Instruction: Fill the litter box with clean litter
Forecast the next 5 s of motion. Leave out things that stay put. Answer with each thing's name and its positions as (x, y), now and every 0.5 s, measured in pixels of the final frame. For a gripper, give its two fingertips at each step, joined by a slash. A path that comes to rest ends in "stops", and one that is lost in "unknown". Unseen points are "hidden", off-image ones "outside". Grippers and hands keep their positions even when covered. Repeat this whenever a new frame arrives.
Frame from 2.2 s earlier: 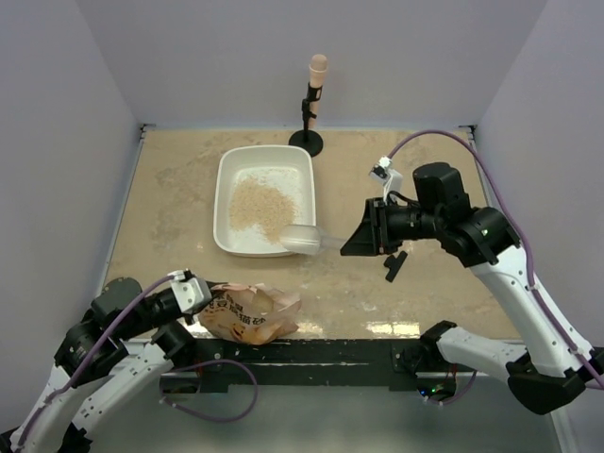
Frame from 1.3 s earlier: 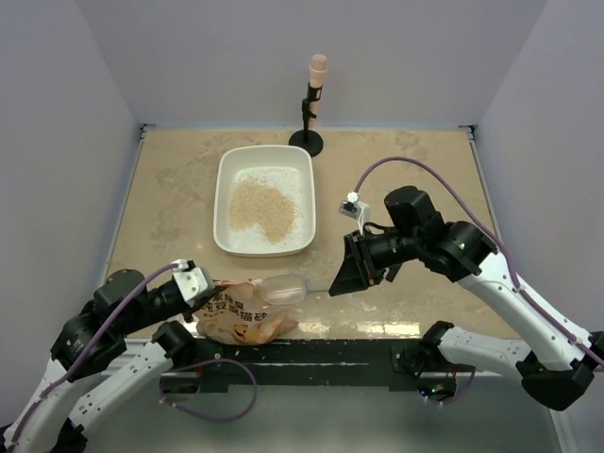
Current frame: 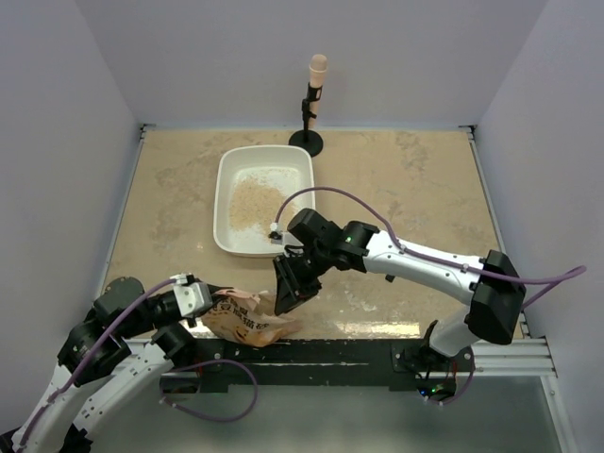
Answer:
clear plastic scoop: (267, 307) (263, 307) (264, 307) (266, 306) (271, 304) (276, 306) (279, 307) (283, 309) (290, 306) (298, 284) (292, 245)
robot's right gripper: (278, 312)/(283, 310) (267, 320)/(270, 320) (279, 318)/(281, 317) (293, 300)/(295, 299) (303, 305)/(304, 304) (310, 311)/(311, 311) (319, 316)/(320, 317) (325, 317)/(325, 318) (336, 322)/(336, 322) (340, 300)/(341, 301) (316, 259)/(319, 262)

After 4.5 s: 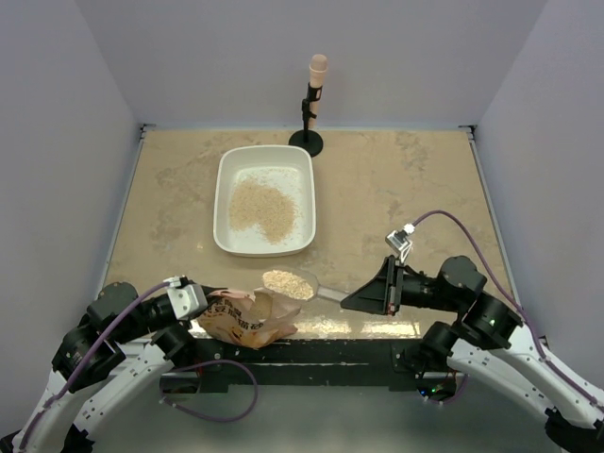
clear plastic scoop: (298, 286) (292, 248) (286, 209) (289, 189) (300, 178) (356, 193) (351, 198) (342, 200) stops
robot's left gripper: (228, 290)/(228, 290) (227, 295)/(228, 295) (226, 298)/(226, 298) (225, 299)/(226, 299) (225, 299)/(226, 299) (229, 293)/(229, 293) (234, 281)/(235, 282) (233, 282)/(234, 283) (235, 280)/(236, 280) (233, 282)/(233, 282) (231, 284)/(231, 284)
robot's right gripper: (341, 302)/(341, 303) (317, 262)/(320, 265) (296, 218)/(301, 221) (298, 198)/(305, 198) (308, 182)/(315, 181) (360, 200)/(366, 202) (345, 202)/(351, 204) (338, 203)/(354, 209) (326, 227)/(338, 220) (306, 276)/(312, 265) (308, 298)/(307, 283)

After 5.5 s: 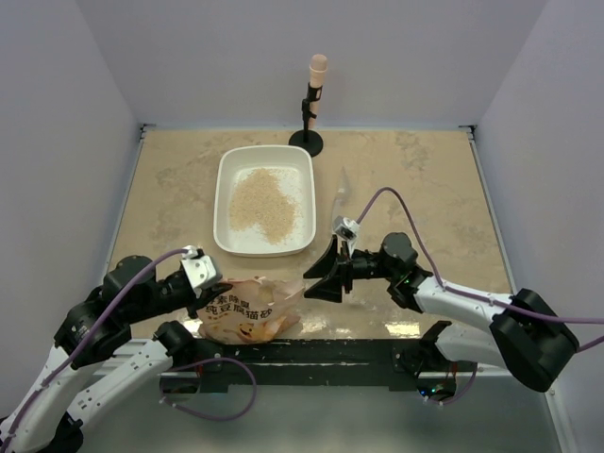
pink cat litter bag: (249, 310) (247, 310) (246, 311) (257, 302) (287, 282) (297, 276) (295, 275) (296, 276) (297, 278) (300, 279) (302, 281)
robot's left gripper: (231, 283)/(232, 284) (230, 284)/(230, 284) (229, 284)/(230, 285) (235, 281)/(235, 281) (285, 251)/(285, 251) (269, 231)/(276, 248) (234, 235)/(255, 256) (251, 242)/(268, 262) (265, 255)/(267, 259) (267, 263)/(267, 263) (265, 263)/(265, 263)
robot's right gripper: (304, 294)/(303, 277) (288, 306)/(284, 286) (283, 306)/(281, 293) (285, 290)/(285, 290) (319, 260)/(319, 260) (330, 265)/(330, 265) (331, 266)/(331, 266) (331, 271)/(331, 271) (333, 273)/(333, 273) (341, 275)/(341, 275) (349, 283)/(349, 283)

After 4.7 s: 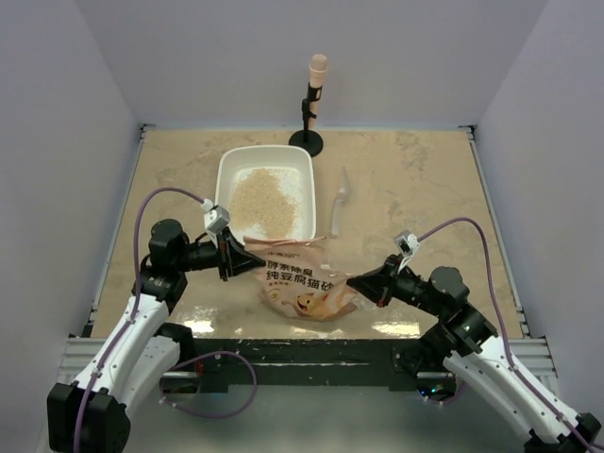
pink cat litter bag: (302, 280) (300, 282) (295, 288) (295, 298) (298, 304) stops
robot's left gripper: (264, 261)/(264, 261) (264, 262)/(264, 262) (259, 275)/(259, 275) (261, 297)/(261, 297) (264, 303)/(264, 303) (264, 303)/(264, 303) (264, 295)/(264, 295) stops
robot's right gripper: (349, 279)/(349, 279) (346, 284)/(346, 284) (343, 304)/(343, 304) (347, 322)/(347, 322) (349, 319)/(352, 321) (354, 259)/(365, 255) (310, 308)/(318, 293) (305, 307)/(314, 291) (302, 316)/(310, 299) (305, 314)/(313, 300) (311, 312)/(311, 311)

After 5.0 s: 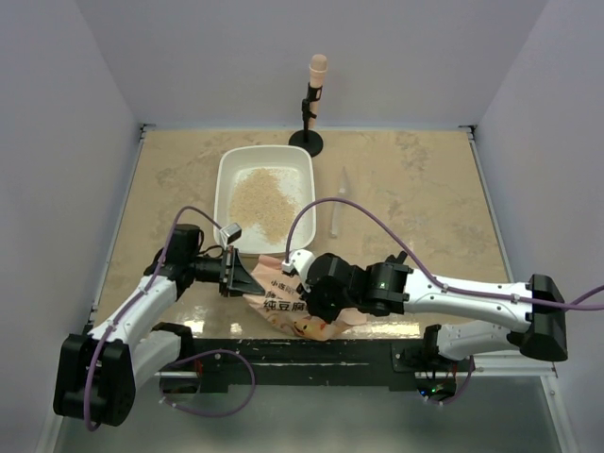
pink cat litter bag: (299, 300) (301, 300) (311, 308) (319, 312) (321, 315) (323, 315) (314, 317) (307, 317) (300, 316) (304, 291) (301, 288)
robot's left gripper: (264, 291)/(264, 291) (249, 230)/(252, 233) (279, 285)/(282, 296) (295, 304)/(296, 320) (298, 310)/(298, 313) (298, 307)/(298, 307) (295, 302)/(295, 302) (289, 300)/(289, 300) (279, 300)/(279, 300) (279, 276)/(279, 276) (277, 274)/(277, 274)
robot's right gripper: (311, 311)/(311, 311) (313, 311)/(313, 311) (321, 320)/(321, 320) (327, 323)/(327, 323) (327, 323)/(327, 323) (329, 320)/(329, 320) (343, 328)/(353, 320) (347, 329)/(359, 318) (342, 323)/(342, 323) (346, 271)/(346, 271) (345, 273)/(345, 273)

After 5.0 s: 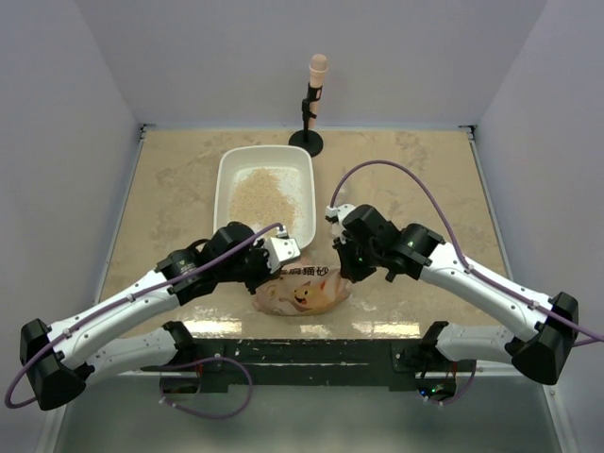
black bag clip: (394, 265) (394, 265) (394, 265) (394, 265) (394, 265) (395, 265) (394, 262) (399, 238) (375, 212) (355, 239) (340, 245)
robot's left gripper: (277, 274)/(277, 274) (278, 274)/(278, 274) (277, 277)/(277, 277) (271, 282)/(271, 282) (271, 283)/(271, 283) (270, 283)/(270, 283) (270, 283)/(270, 284) (280, 250)/(289, 277) (299, 226)/(315, 258) (317, 232)/(317, 265) (322, 239)/(313, 276)
robot's right gripper: (345, 272)/(345, 272) (347, 259)/(365, 253) (381, 245)/(398, 248) (386, 255)/(400, 260) (388, 256)/(396, 258) (392, 259)/(395, 260) (397, 255)/(397, 255) (406, 230)/(406, 230) (384, 210)/(384, 210) (366, 246)/(366, 246) (355, 238)/(355, 238)

